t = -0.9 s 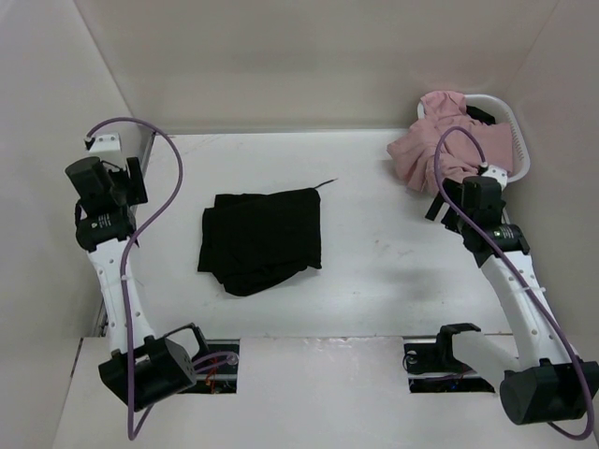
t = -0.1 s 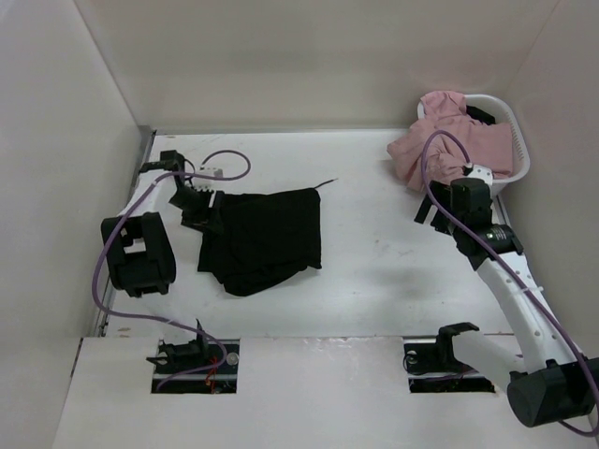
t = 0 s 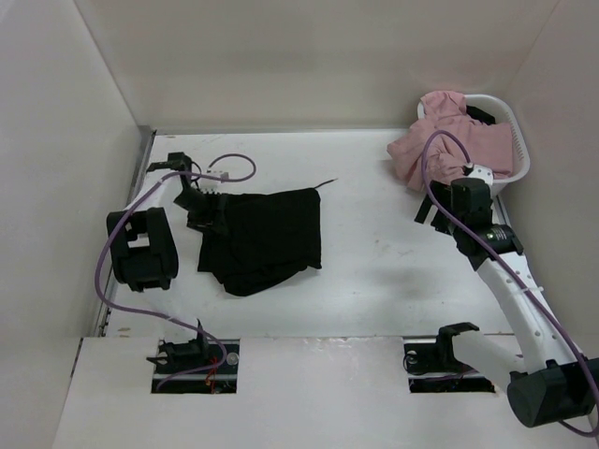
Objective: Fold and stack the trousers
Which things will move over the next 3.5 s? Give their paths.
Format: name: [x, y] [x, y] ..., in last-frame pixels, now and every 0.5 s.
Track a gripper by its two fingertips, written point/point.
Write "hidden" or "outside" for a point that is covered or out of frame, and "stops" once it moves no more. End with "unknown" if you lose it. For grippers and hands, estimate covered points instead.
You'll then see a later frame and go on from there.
black folded trousers: [262, 239] [262, 233] [265, 222] [268, 214] [268, 215] [269, 219] [274, 223] [278, 227]
robot's left gripper: [214, 234]/[228, 235] [226, 224]/[227, 224] [233, 186]/[236, 187] [194, 156]/[225, 165] [192, 200]/[220, 200] [222, 232]/[227, 232] [207, 220]/[228, 222] [114, 138]/[159, 140]
robot's right gripper: [422, 210]/[455, 221] [424, 209]/[457, 220] [422, 209]/[455, 220] [423, 208]/[456, 218] [391, 215]/[424, 219] [398, 208]/[430, 215] [402, 205]/[434, 213] [418, 197]/[452, 204]

